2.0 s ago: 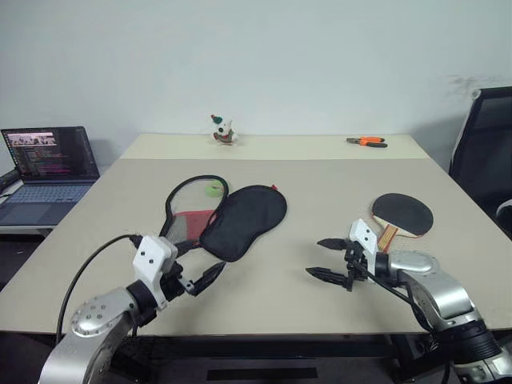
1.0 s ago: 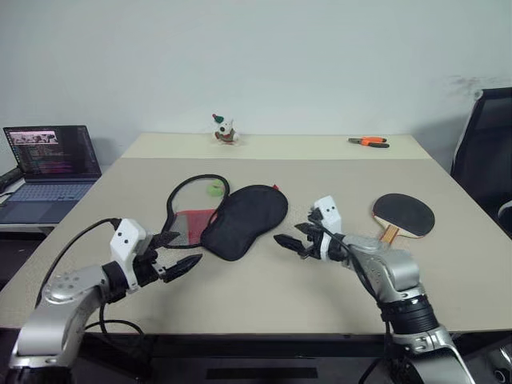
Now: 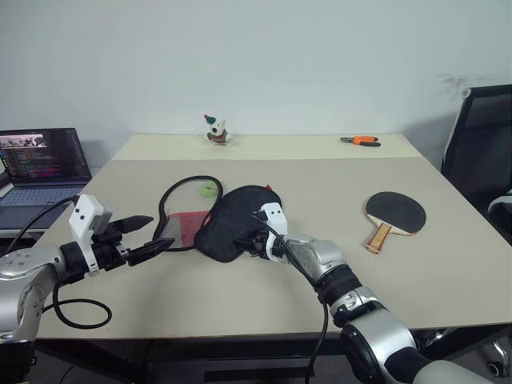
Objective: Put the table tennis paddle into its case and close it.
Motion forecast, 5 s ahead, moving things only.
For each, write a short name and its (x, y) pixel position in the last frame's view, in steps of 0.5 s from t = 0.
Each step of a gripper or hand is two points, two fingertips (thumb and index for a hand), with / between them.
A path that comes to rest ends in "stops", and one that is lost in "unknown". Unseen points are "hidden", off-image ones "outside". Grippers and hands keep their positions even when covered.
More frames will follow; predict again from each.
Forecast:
black and red paddle case: (218, 217) (218, 217) (238, 219) (262, 226) (277, 230) stops
table tennis paddle: (400, 219) (400, 219) (400, 219) (400, 219) (400, 219) (400, 219) (400, 219) (392, 221) (383, 222) (384, 230) (384, 229)
green plush zipper charm: (214, 189) (214, 189) (216, 190) (233, 196) (244, 199) stops
left gripper: (154, 218)/(175, 238) (164, 218)/(185, 238) (178, 215)/(199, 236) (195, 213)/(212, 236) (208, 211)/(221, 235) (214, 211)/(227, 236) (221, 209)/(233, 235) (228, 207)/(239, 234) (235, 206)/(244, 234) stops
right gripper: (248, 235)/(234, 242) (247, 238)/(244, 241) (284, 232)/(282, 235) (315, 235)/(314, 238) (341, 236)/(337, 240) (366, 232)/(352, 238) (384, 228)/(362, 238) (391, 235)/(373, 242) (397, 241)/(385, 246) (401, 249)/(391, 254) (397, 247)/(387, 250)

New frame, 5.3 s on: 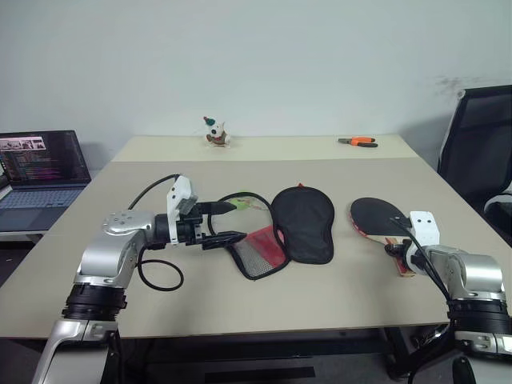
black and red paddle case: (277, 230) (277, 230) (277, 230) (277, 230) (277, 230) (277, 230) (277, 230) (277, 230) (280, 230) (301, 220) (308, 218)
table tennis paddle: (383, 228) (331, 208) (307, 210) (308, 215) stops
left gripper: (238, 206)/(247, 234) (228, 211)/(239, 238) (225, 211)/(238, 238) (224, 211)/(238, 238) (212, 217)/(227, 240) (213, 226)/(221, 239) (230, 231)/(227, 235) (214, 237)/(211, 239) (224, 234)/(222, 237) (279, 199)/(278, 202) (275, 192)/(274, 195)
right gripper: (395, 245)/(385, 248) (344, 227)/(334, 230) (319, 228)/(308, 231) (321, 230)/(307, 232) (319, 213)/(298, 224) (324, 203)/(303, 222) (335, 203)/(317, 226) (338, 202)/(320, 226) (335, 204)/(318, 227) (343, 200)/(324, 222) (347, 205)/(327, 220)

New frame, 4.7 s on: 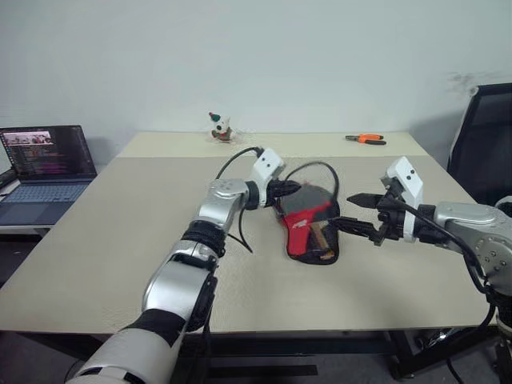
black and red paddle case: (309, 216) (307, 220) (308, 222) (304, 221) (293, 229) (272, 249) (274, 274) (268, 274) (266, 274) (268, 274) (274, 274)
table tennis paddle: (309, 217) (309, 217) (308, 217) (304, 217) (294, 224) (274, 242) (274, 263) (269, 263) (268, 263) (269, 263) (276, 262)
green plush zipper charm: hidden (244, 199) (244, 199) (242, 200) (239, 202) (237, 208) (230, 226) (229, 226) (229, 226) (230, 226) (237, 224)
left gripper: (302, 186)/(300, 188) (257, 197)/(256, 199) (231, 202)/(230, 204) (227, 206)/(225, 208) (225, 222)/(224, 225) (230, 258)/(230, 261) (234, 269)/(234, 271) (234, 269)/(234, 271) (233, 266)/(233, 268) (224, 249)/(227, 252) (207, 219)/(224, 228)
right gripper: (346, 198)/(327, 220) (347, 209)/(326, 219) (342, 223)/(323, 228) (328, 224)/(316, 228) (308, 234)/(304, 237) (287, 253)/(283, 256) (293, 275)/(290, 279) (286, 276)/(283, 280) (287, 271)/(281, 278) (291, 250)/(272, 270) (274, 250)/(253, 266)

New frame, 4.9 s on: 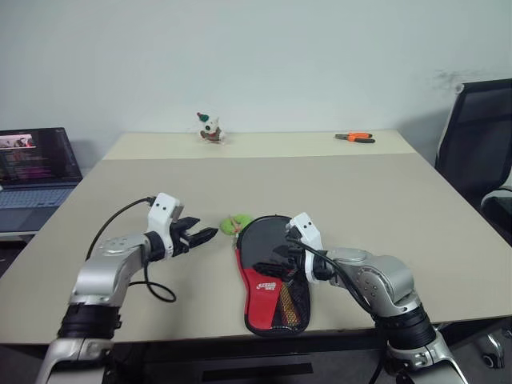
black and red paddle case: (274, 274) (276, 274) (276, 274) (277, 272) (279, 273) stops
table tennis paddle: (275, 262) (277, 262) (277, 262) (279, 261) (282, 263) stops
green plush zipper charm: (236, 224) (239, 222) (239, 222) (240, 214) (268, 204) (297, 211) (322, 219) (341, 228) (333, 232) (332, 232) (337, 231)
left gripper: (201, 219)/(218, 229) (228, 220)/(242, 227) (236, 223)/(241, 227) (239, 216)/(242, 219) (264, 205)/(267, 208) (292, 212)/(295, 214) (317, 219)/(320, 221) (336, 225)/(339, 228) (310, 209)/(321, 224) (292, 202)/(303, 219) (273, 233)/(283, 252)
right gripper: (273, 250)/(252, 266) (277, 249)/(256, 263) (275, 243)/(255, 258) (272, 249)/(252, 264) (280, 260)/(261, 279) (286, 269)/(266, 287) (287, 272)/(267, 291) (284, 272)/(264, 291) (281, 269)/(261, 289) (299, 251)/(280, 268) (340, 232)/(325, 244)
human hand: outside outside outside outside outside (5, 158)/(23, 158) (2, 168)/(12, 181) outside outside outside outside

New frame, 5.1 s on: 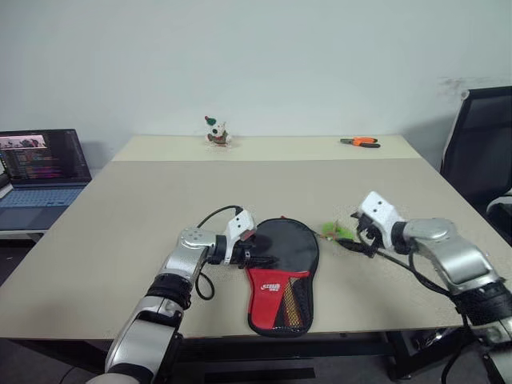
green plush zipper charm: (338, 231) (344, 235) (351, 239) (358, 257) (358, 286) (349, 294) (335, 304) (327, 310) stops
left gripper: (270, 241)/(279, 260) (276, 243)/(284, 263) (282, 245)/(289, 266) (287, 247)/(294, 269) (293, 249)/(298, 271) (286, 245)/(292, 267) (276, 241)/(282, 262) (257, 238)/(265, 259) (248, 242)/(256, 263) (241, 246)/(250, 266) (248, 243)/(257, 264)
right gripper: (350, 229)/(334, 239) (353, 236)/(342, 244) (356, 242)/(349, 248) (362, 264)/(358, 270) (362, 292)/(357, 301) (353, 278)/(347, 289) (341, 260)/(334, 273) (331, 235)/(323, 246) (320, 233)/(315, 240) (305, 229)/(302, 233) (299, 212)/(290, 217)

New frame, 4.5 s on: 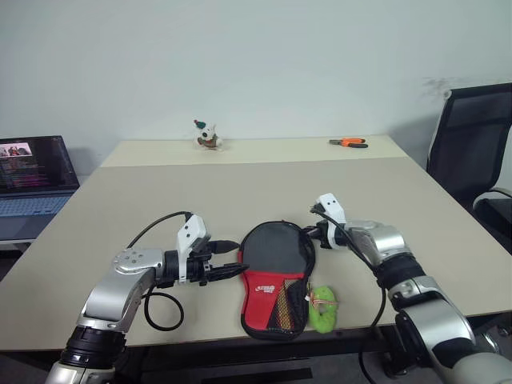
black and red paddle case: (277, 279) (277, 277) (277, 275) (277, 274) (277, 274) (277, 274) (278, 276) (279, 278) (287, 282) stops
table tennis paddle: (279, 269) (278, 267) (278, 265) (278, 265) (278, 265) (278, 265) (278, 266) (280, 268) (289, 271) stops
green plush zipper charm: (322, 309) (326, 307) (330, 306) (330, 306) (330, 306) (330, 306) (342, 304) (358, 298) (353, 332) (350, 362) (330, 376)
left gripper: (241, 246)/(250, 266) (248, 243)/(257, 264) (255, 240)/(265, 261) (269, 239)/(276, 266) (275, 238)/(280, 268) (276, 238)/(280, 269) (277, 240)/(280, 270) (278, 242)/(282, 273) (285, 247)/(288, 277) (286, 247)/(290, 277) (294, 246)/(300, 274)
right gripper: (305, 229)/(302, 233) (299, 212)/(290, 217) (294, 196)/(277, 201) (331, 248)/(317, 268) (335, 281)/(325, 312) (331, 282)/(323, 312) (339, 288)/(336, 298) (358, 280)/(353, 290) (358, 316)/(350, 328) (353, 343)/(346, 359) (341, 369)/(334, 382)

